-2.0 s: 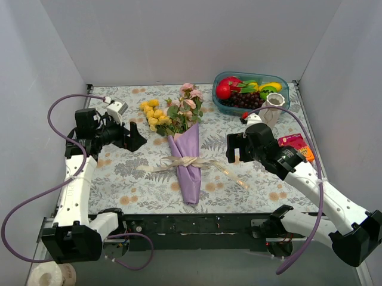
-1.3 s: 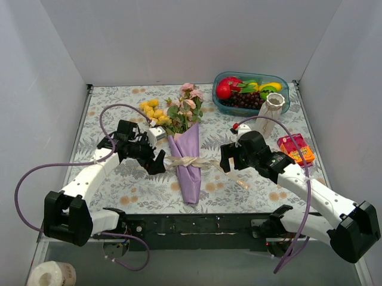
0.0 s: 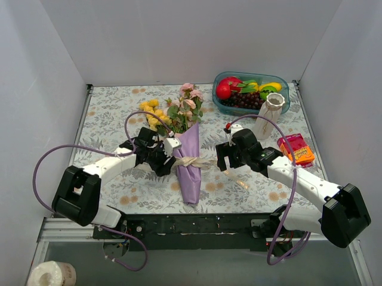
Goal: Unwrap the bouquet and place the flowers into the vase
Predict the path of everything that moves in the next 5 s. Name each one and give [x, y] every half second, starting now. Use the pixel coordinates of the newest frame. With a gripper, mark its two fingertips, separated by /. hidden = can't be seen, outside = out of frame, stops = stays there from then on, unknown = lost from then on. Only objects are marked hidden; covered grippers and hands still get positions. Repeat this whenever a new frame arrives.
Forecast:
cream ribbon: [191, 165] [191, 165] [191, 165] [191, 165] [191, 164] [190, 159] [188, 153] [187, 151] [185, 163] [189, 167] [189, 167]
robot's left gripper: [164, 163]/[170, 172] [163, 164]/[168, 173] [158, 162]/[167, 176] [165, 167]/[166, 169] [165, 161]/[166, 162] [164, 162]/[164, 162] [164, 156]/[165, 157] [136, 133]/[137, 134] [98, 132]/[116, 138] [113, 109]/[134, 119] [134, 124]/[151, 133]
robot's right gripper: [218, 164]/[235, 158] [216, 164]/[232, 157] [215, 164]/[232, 157] [216, 169]/[232, 161] [213, 167]/[225, 158] [206, 165]/[212, 159] [213, 156]/[213, 156] [237, 146]/[237, 146] [260, 154]/[276, 154] [246, 137]/[267, 135] [179, 168]/[192, 155]

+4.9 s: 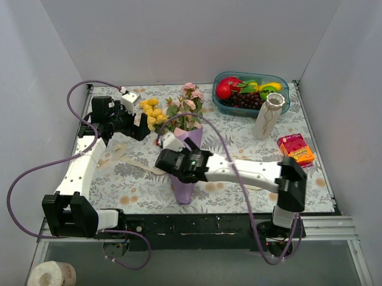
purple and pink wrapping paper: [183, 162] [183, 162] [184, 162] [185, 161] [186, 161] [186, 161] [188, 160] [192, 158] [194, 159] [198, 162] [203, 165]
robot's left gripper: [133, 121]/[151, 130] [115, 128]/[133, 132] [108, 135]/[126, 135] [109, 139]/[127, 139] [109, 138]/[127, 139] [109, 138]/[127, 139] [109, 136]/[126, 137] [103, 133]/[121, 133] [103, 134]/[120, 133] [104, 133]/[121, 133] [102, 130]/[120, 130]
robot's right gripper: [184, 164]/[198, 152] [156, 148]/[167, 135] [162, 154]/[171, 142] [169, 146]/[169, 146] [168, 127]/[168, 127] [206, 151]/[219, 143] [191, 132]/[211, 121] [171, 181]/[180, 166] [179, 176]/[188, 163] [191, 169]/[204, 158] [192, 134]/[216, 125]

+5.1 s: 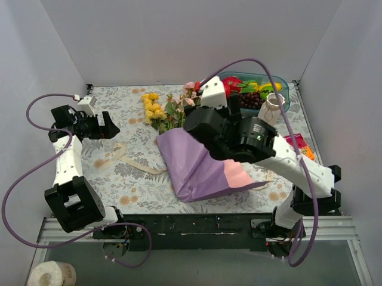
purple and pink wrapping paper: [204, 166] [208, 169] [208, 169] [208, 169] [208, 169] [208, 169] [208, 168] [205, 166] [200, 163] [195, 167] [194, 169]
robot's left gripper: [102, 129]/[119, 129] [102, 130]/[120, 130] [103, 131]/[120, 131] [102, 131]/[119, 131] [102, 131]/[119, 132] [102, 132]/[119, 132] [102, 132]/[119, 132] [102, 132]/[120, 132] [100, 130]/[118, 130] [71, 119]/[85, 112] [72, 119]/[87, 113]
robot's right gripper: [200, 118]/[227, 111] [206, 145]/[225, 137] [202, 136]/[217, 129] [200, 138]/[213, 131] [198, 141]/[209, 134] [204, 134]/[217, 128] [200, 138]/[208, 133] [197, 127]/[200, 125] [173, 130]/[173, 130] [128, 149]/[128, 149] [122, 180]/[132, 165]

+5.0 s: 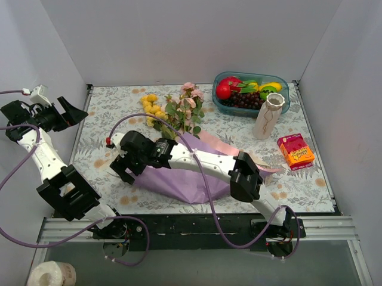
robot's left gripper: [72, 118]/[87, 112] [71, 117]/[86, 112] [72, 121]/[88, 116] [74, 123]/[89, 119] [76, 127]/[92, 123] stops
robot's right gripper: [124, 179]/[134, 163] [162, 140]/[176, 125] [194, 146]/[205, 139] [192, 145]/[202, 138] [194, 151]/[200, 147] [195, 137]/[197, 135] [193, 142]/[202, 135] [194, 143]/[201, 139] [195, 147]/[199, 144] [197, 147]/[203, 142] [197, 147]/[197, 147]

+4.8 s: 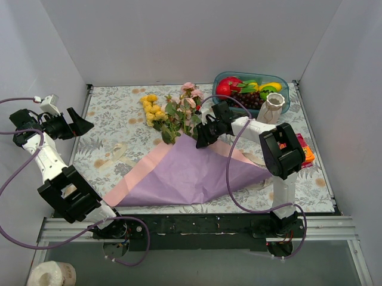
purple and pink wrapping paper: [189, 174] [189, 173] [179, 179] [185, 187] [192, 195] [195, 200] stops
robot's left gripper: [77, 128]/[93, 124] [78, 129]/[94, 126] [78, 129]/[94, 125] [78, 129]/[94, 126] [78, 128]/[93, 125] [77, 128]/[94, 125] [83, 136]/[99, 135] [84, 137]/[100, 137] [85, 139]/[102, 139] stops
robot's right gripper: [197, 147]/[199, 145] [198, 143]/[198, 143] [185, 157]/[185, 157] [196, 205]/[199, 193] [209, 214]/[209, 200] [190, 144]/[204, 132] [181, 146]/[193, 139] [176, 142]/[181, 139] [180, 146]/[188, 142] [180, 142]/[189, 138] [182, 145]/[190, 142]

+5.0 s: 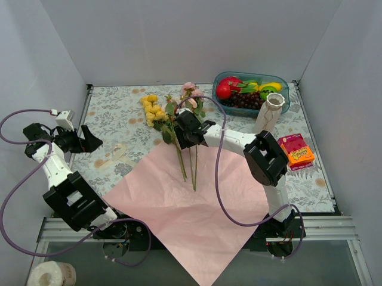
peach rose stem: [188, 132] [184, 111] [179, 89] [185, 69] [236, 49] [287, 30] [294, 29] [283, 56] [274, 84] [272, 88] [270, 85]
robot's right gripper: [182, 145]/[191, 142] [186, 146]/[190, 144] [188, 140]/[188, 140] [190, 78]/[190, 78] [256, 54]/[256, 54] [285, 42]/[285, 42] [289, 47]/[289, 47] [281, 63]/[281, 63] [271, 80]/[287, 79] [224, 105]/[238, 99] [197, 116]/[214, 108]

